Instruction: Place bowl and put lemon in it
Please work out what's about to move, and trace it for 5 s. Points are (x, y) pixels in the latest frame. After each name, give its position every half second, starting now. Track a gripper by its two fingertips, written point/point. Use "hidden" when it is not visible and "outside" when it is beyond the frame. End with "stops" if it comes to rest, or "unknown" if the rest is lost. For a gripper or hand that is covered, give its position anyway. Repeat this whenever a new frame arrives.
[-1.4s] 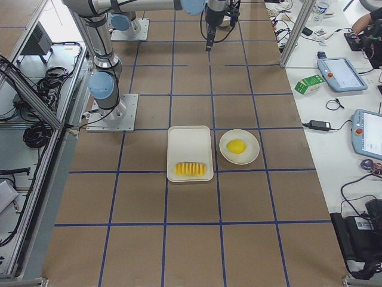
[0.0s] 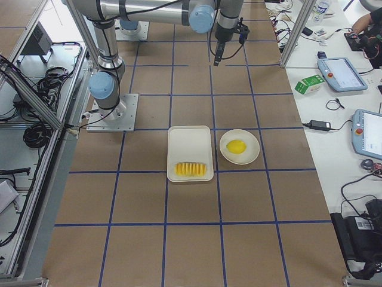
yellow lemon: (236, 146) (236, 146) (236, 146) (236, 146) (236, 145) (235, 141) (235, 133) (234, 112) (232, 98) (230, 83) (228, 69)
small white bowl: hidden (223, 18) (223, 18) (223, 18) (223, 18) (224, 18) (225, 20) (225, 28) (223, 38) (221, 47) (219, 56)
right gripper: (215, 66)/(215, 60) (230, 105)/(230, 98) (236, 129)/(236, 121) (238, 145)/(236, 136) (238, 152)/(237, 143) (237, 148)/(236, 139) (236, 140)/(235, 132) (236, 119)/(234, 111) (234, 104)/(233, 97) (232, 89)/(231, 82) (230, 75)/(230, 68)
left gripper: outside (224, 14)/(223, 11) (224, 15)/(223, 12) (223, 17)/(223, 13) (223, 17)/(223, 14) (223, 15)/(223, 13) (223, 16)/(223, 14) (224, 24)/(224, 21) (222, 33)/(222, 31) (221, 42)/(221, 40) (219, 50)/(219, 48)

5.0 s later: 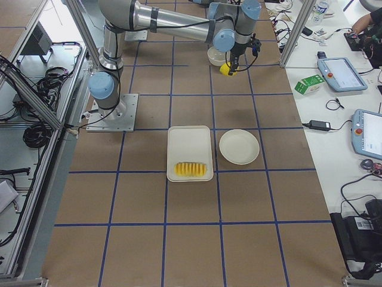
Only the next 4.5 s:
yellow lemon: (228, 70) (226, 63) (223, 57) (221, 50) (220, 52) (219, 55) stops
right gripper: (230, 75)/(230, 69) (227, 68)/(227, 62) (224, 62)/(224, 56) (222, 55)/(221, 49) (221, 57)/(220, 51) (220, 60)/(220, 54) (220, 57)/(220, 51) (221, 54)/(221, 48) (222, 52)/(221, 47) (222, 51)/(222, 45)
left gripper: (219, 51)/(219, 48) (219, 46)/(219, 44) (219, 42)/(219, 39) (219, 37)/(219, 34) (219, 34)/(219, 30) (219, 31)/(219, 27) outside outside outside outside

